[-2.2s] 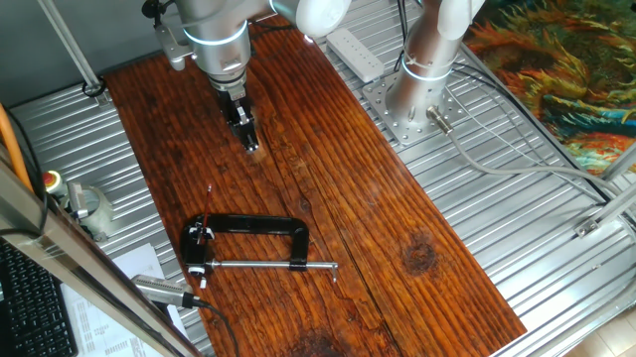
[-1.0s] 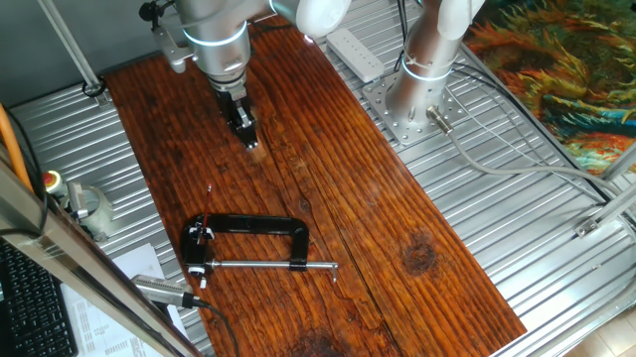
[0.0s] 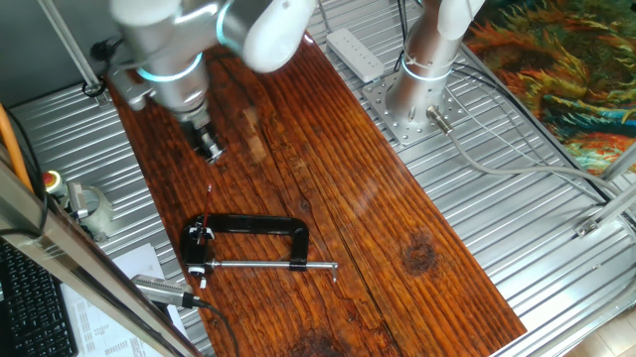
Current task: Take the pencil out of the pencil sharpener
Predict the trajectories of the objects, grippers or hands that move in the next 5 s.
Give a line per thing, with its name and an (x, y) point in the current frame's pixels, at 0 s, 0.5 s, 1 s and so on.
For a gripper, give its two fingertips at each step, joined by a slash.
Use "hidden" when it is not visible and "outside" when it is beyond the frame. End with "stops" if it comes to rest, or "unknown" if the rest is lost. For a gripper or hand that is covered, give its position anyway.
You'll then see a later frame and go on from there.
gripper: (211, 159)/(211, 159) (197, 175)/(197, 175) (190, 189)/(190, 189) (194, 199)/(194, 199) (195, 198)/(195, 198) (194, 199)/(194, 199) (195, 199)/(195, 199) (200, 200)/(193, 198) (201, 204)/(193, 203) (203, 207)/(195, 206) (206, 209)/(198, 208)

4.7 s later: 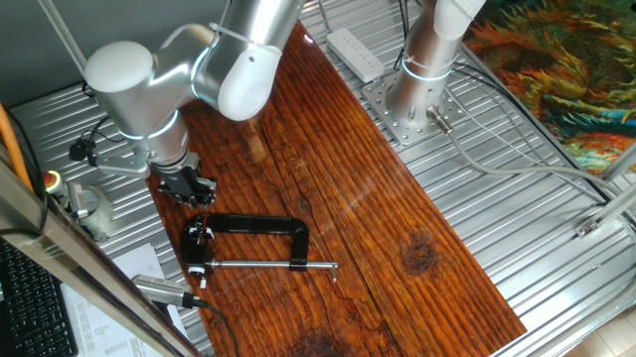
gripper: (204, 207)/(196, 206) (207, 209)/(199, 208) (209, 211)/(201, 210) (209, 211)/(201, 211) (210, 212)/(202, 211) (210, 211)/(206, 210) (210, 210)/(208, 210) (211, 209)/(209, 209) (213, 207)/(210, 207) (215, 204)/(212, 204) (217, 200)/(214, 200)

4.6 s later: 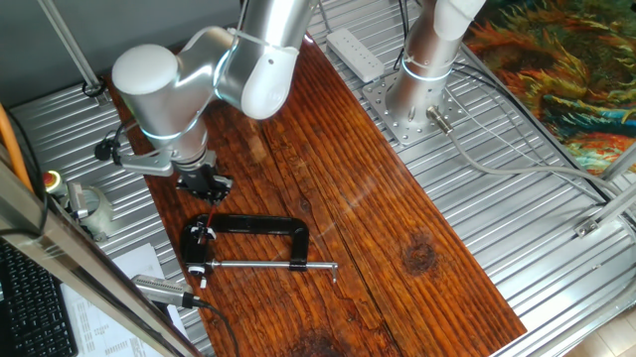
red pencil: (212, 209) (213, 205) (215, 201) (218, 195) (223, 181) (228, 171) (219, 174) (215, 177) (216, 180) stops
gripper: (216, 203)/(213, 203) (217, 199)/(215, 199) (219, 193)/(217, 193) (223, 183)/(221, 183) (230, 167)/(228, 167) (228, 158)/(226, 158) (220, 162)/(218, 162) (220, 166)/(218, 165) stops

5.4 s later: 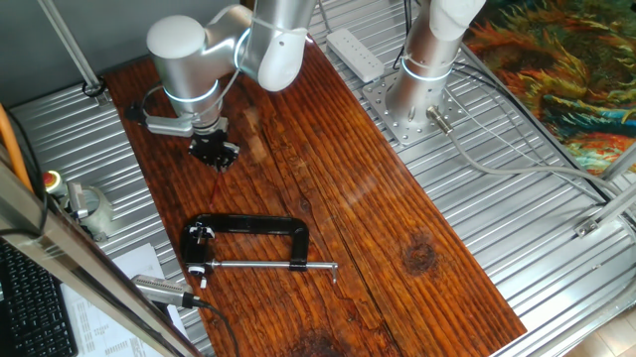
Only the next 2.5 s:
gripper: (221, 170)/(219, 170) (224, 170)/(216, 170) (219, 167)/(211, 166) (207, 157)/(205, 156) (195, 140)/(195, 140) (190, 127)/(190, 127)

